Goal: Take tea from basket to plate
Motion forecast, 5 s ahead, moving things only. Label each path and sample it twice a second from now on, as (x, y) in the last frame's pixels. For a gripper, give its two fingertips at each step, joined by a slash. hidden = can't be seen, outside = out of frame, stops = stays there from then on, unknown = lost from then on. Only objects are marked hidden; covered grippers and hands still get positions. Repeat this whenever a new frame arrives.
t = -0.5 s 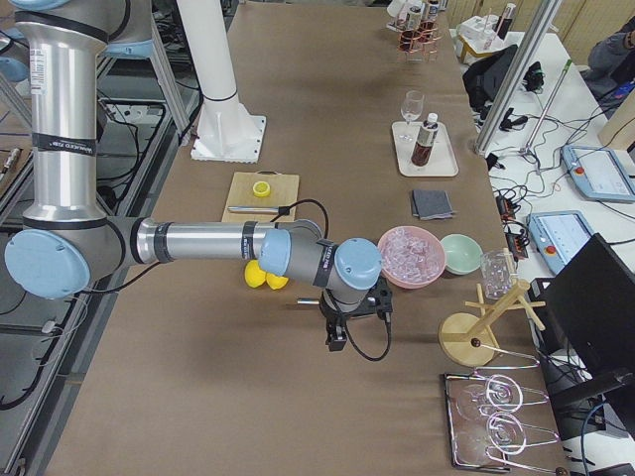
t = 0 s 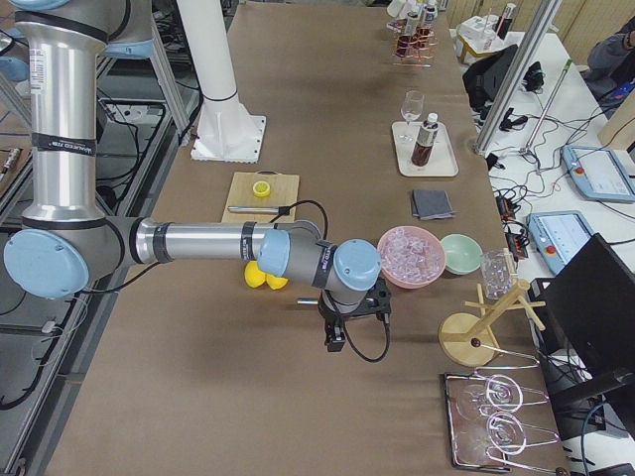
robot's left gripper: outside outside outside outside (418, 0)/outside (414, 2)/outside outside outside outside outside outside

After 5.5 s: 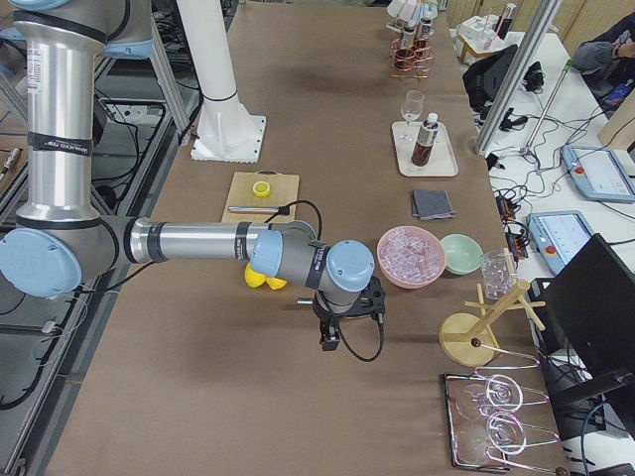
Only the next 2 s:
robot's right gripper: (320, 305)/(324, 341) (320, 306)/(323, 342) (321, 305)/(326, 341) (322, 309)/(326, 345) (323, 319)/(330, 355)

